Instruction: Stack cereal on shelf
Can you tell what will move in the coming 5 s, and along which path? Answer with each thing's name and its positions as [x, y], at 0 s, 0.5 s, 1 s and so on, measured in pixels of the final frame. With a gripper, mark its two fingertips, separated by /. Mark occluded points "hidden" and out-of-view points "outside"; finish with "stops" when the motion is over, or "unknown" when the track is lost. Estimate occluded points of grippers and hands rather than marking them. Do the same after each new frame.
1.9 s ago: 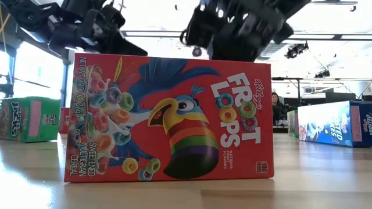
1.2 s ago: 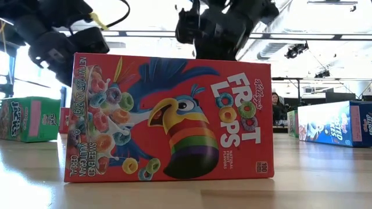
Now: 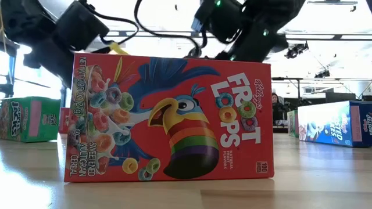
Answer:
robot's left gripper: [134, 123]/[134, 123] [145, 121]/[145, 121] [149, 104]/[149, 104] [151, 100]/[151, 100] [150, 93]/[150, 93] [150, 73]/[150, 73] [134, 74]/[134, 74] [134, 73]/[134, 73] [131, 64]/[131, 64] [120, 53]/[120, 53] [125, 54]/[125, 54]
robot's right gripper: [189, 138]/[189, 138] [177, 134]/[177, 134] [176, 115]/[176, 115] [175, 96]/[175, 96] [175, 92]/[175, 92] [171, 79]/[171, 79] [174, 76]/[174, 76] [177, 82]/[183, 78] [158, 35]/[165, 49] [148, 57]/[153, 67] [152, 73]/[156, 82]

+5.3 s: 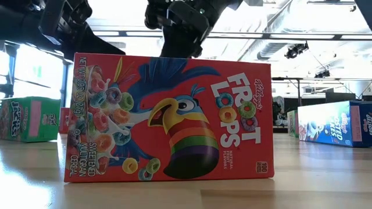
blue Frosted Flakes box: hidden hidden [162, 51] [179, 59] hidden hidden hidden hidden hidden hidden hidden
robot's left gripper: [125, 55]/[125, 55] [126, 54]/[126, 54] [126, 51]/[126, 51] [125, 65]/[125, 65] [124, 69]/[124, 69] stops
robot's right gripper: [154, 80]/[155, 87] [152, 74]/[151, 79] [162, 39]/[162, 42] [185, 64]/[185, 65] [187, 88]/[187, 89] [188, 90]/[189, 91] [189, 91]/[190, 92] [188, 90]/[189, 92] [185, 88]/[186, 90] [183, 83]/[185, 84] [180, 62]/[180, 63]

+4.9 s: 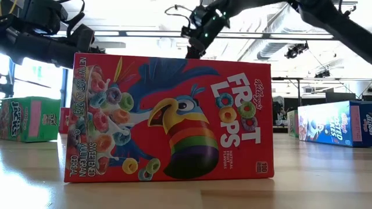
green Apple Jacks box: [28, 119] [28, 119] [28, 119] [28, 119] [28, 119] [28, 119] [28, 119] [28, 119] [76, 93] [138, 53] [143, 43]
robot's left gripper: [124, 70]/[124, 70] [125, 64]/[125, 64] [125, 64]/[125, 64] [127, 60]/[127, 60] [128, 63]/[124, 56] [76, 86]/[64, 77] [55, 100]/[29, 95] [54, 111]/[28, 110] [105, 72]/[98, 67] [142, 40]/[141, 33] [147, 25]/[145, 17]
robot's right gripper: [181, 66]/[182, 67] [159, 67]/[159, 67] [166, 51]/[166, 51] [179, 61]/[179, 61] [179, 60]/[179, 60] [178, 61]/[178, 61] [178, 61]/[178, 61] [178, 61]/[178, 61] [178, 55]/[178, 55] [180, 33]/[179, 42] [171, 8]/[170, 25]

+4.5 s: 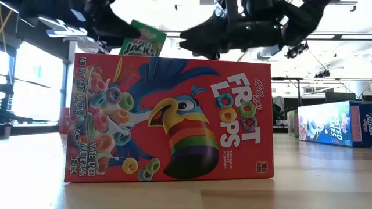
green Apple Jacks box: [138, 53] [143, 43] [147, 33] [151, 25] [152, 26] [152, 26] hidden hidden hidden hidden hidden
robot's left gripper: [142, 40]/[141, 33] [147, 25]/[145, 17] [150, 17]/[148, 8] [151, 12]/[150, 2] [151, 10]/outside [144, 4]/outside [137, 21]/[135, 10] [131, 40]/[136, 35] [137, 38]/[139, 32] [143, 26]/[144, 24] [141, 51]/[141, 51]
robot's right gripper: [180, 33]/[179, 42] [171, 8]/[170, 25] outside/[169, 13] outside/[167, 12] outside/[165, 10] [166, 7]/[165, 15] [155, 64]/[156, 68] [158, 76]/[159, 79] [162, 86]/[164, 89] [162, 75]/[165, 79] [198, 77]/[198, 79]

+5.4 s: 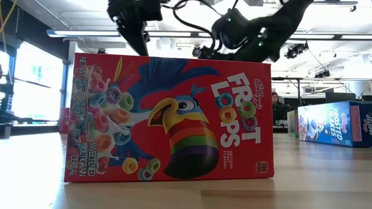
robot's left gripper: [149, 61]/[147, 59] [162, 75]/[156, 74] [168, 90]/[160, 90] [167, 95]/[160, 94] [163, 87]/[158, 86] [156, 64]/[152, 63] [160, 74]/[158, 74] [163, 86]/[163, 86] [163, 86]/[162, 86] [160, 71]/[159, 71] [156, 84]/[156, 84]
robot's right gripper: [191, 109]/[191, 109] [180, 114]/[180, 114] [179, 112]/[179, 112] [179, 112]/[179, 112] [179, 108]/[179, 108] [191, 94]/[191, 94] [194, 93]/[194, 93] stops

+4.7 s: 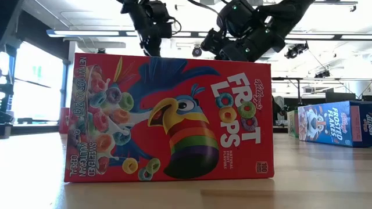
blue Frosted Flakes box: [337, 124] [337, 124] [337, 124] [337, 124] [337, 124] [337, 124] [337, 124] [337, 124] [335, 124] [332, 122] [322, 106]
robot's left gripper: [160, 69]/[161, 67] [160, 96]/[160, 96] [160, 102]/[160, 102] [163, 101]/[163, 101] [171, 85]/[171, 85] [166, 38]/[166, 38] [147, 33]/[147, 33] [147, 29]/[147, 29] [147, 27]/[147, 27] stops
robot's right gripper: [195, 95]/[195, 95] [193, 93]/[193, 93] [193, 93]/[193, 93] [193, 93]/[193, 93] [193, 92]/[193, 92] [172, 62]/[172, 62] [225, 66]/[226, 66] [340, 91]/[355, 93] [342, 118]/[367, 115] [330, 132]/[358, 131] [331, 110]/[344, 109]

